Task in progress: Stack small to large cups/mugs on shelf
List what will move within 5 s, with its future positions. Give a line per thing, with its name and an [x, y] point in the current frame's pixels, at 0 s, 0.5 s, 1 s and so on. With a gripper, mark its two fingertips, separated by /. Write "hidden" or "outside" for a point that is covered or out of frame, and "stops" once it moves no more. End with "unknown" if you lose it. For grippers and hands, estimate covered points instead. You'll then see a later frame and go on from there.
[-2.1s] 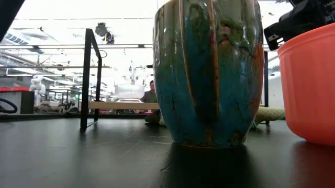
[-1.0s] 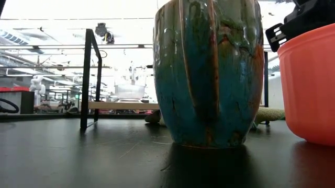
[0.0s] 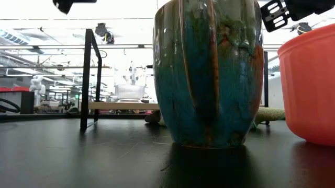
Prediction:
orange plastic mug: [313, 85] [313, 85] [313, 85] [313, 85] [313, 84] [313, 85] [305, 65] [281, 18] [241, 1] hidden hidden
left gripper: [96, 1]/[94, 1] [82, 16]/[80, 18] [76, 22]/[74, 24] [75, 22]/[74, 24] [74, 21]/[73, 24] [74, 21]/[72, 23] [72, 20]/[71, 23] [69, 19]/[68, 21] [69, 19]/[68, 21] [69, 20]/[67, 22] [68, 23]/[66, 26]
right gripper: [262, 10]/[273, 10] [261, 9]/[274, 10] [265, 21]/[283, 21] [272, 43]/[296, 42] [275, 71]/[304, 66] [278, 85]/[299, 79] [275, 61]/[284, 57] [259, 16]/[268, 13] outside outside [196, 38]/[201, 38]

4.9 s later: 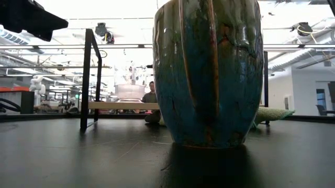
left gripper: [68, 23]/[66, 26] [68, 23]/[66, 26] [68, 23]/[66, 26] [67, 23]/[66, 26] [66, 22]/[64, 25] [64, 21]/[63, 24] [64, 20]/[62, 24] [64, 20]/[62, 23] [64, 19]/[63, 22] [65, 18]/[63, 21] [65, 16]/[63, 19]
right gripper: [196, 34]/[202, 34] [193, 55]/[198, 55] [193, 66]/[198, 66] [193, 72]/[198, 72] [193, 73]/[198, 73] [193, 73]/[199, 73] [189, 73]/[202, 73] [188, 71]/[204, 71] [195, 57]/[211, 57] [203, 41]/[219, 41] [221, 26]/[236, 26]

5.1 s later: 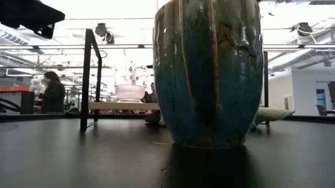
green and blue glazed ceramic mug: [208, 70] [208, 70] [208, 70] [208, 70] [208, 70] [208, 70] [208, 70] [208, 70] [207, 69] [202, 68] [211, 46]
left gripper: [65, 15]/[63, 18] [65, 15]/[63, 18] [64, 15]/[63, 18] [65, 14]/[63, 17] outside outside [175, 18]/[194, 16] [175, 35]/[195, 29] [175, 52]/[196, 42] [182, 50]/[189, 46] [188, 30]/[194, 28]
right gripper: [225, 23]/[241, 23] [245, 27]/[256, 27] [263, 32]/[270, 32] [263, 36]/[271, 35] [267, 28]/[276, 27] [275, 18]/[285, 18] stops

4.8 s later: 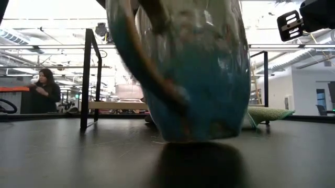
green and blue glazed ceramic mug: [186, 63] [249, 21] [246, 1] [231, 11] [224, 42] [221, 56] [218, 69] [219, 76] [221, 80] [223, 81] [224, 81]
left gripper: [175, 44]/[182, 42] [206, 8]/[213, 7] outside [211, 6]/[216, 3] [207, 40]/[211, 37] [205, 50]/[210, 47] [203, 61]/[208, 58] [204, 66]/[209, 64] [205, 70]/[210, 68] [203, 71]/[213, 68] [200, 71]/[215, 68]

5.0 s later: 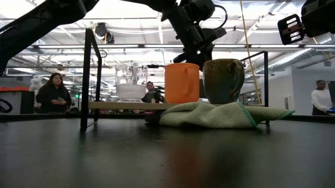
left gripper: [200, 71]/[215, 68] [194, 51]/[204, 48] [188, 32]/[193, 29] outside outside outside outside [74, 22]/[72, 25] [71, 31]/[70, 34] [69, 39]/[67, 42] [68, 40]/[67, 43]
right gripper: [278, 22]/[288, 22] [278, 26]/[288, 26] [278, 29]/[288, 29] [280, 18]/[288, 18] [281, 17]/[287, 16] [280, 18]/[285, 17] [279, 19]/[283, 19] [278, 21]/[281, 21] [277, 29]/[280, 28] [277, 35]/[280, 35] [277, 35]/[280, 34]

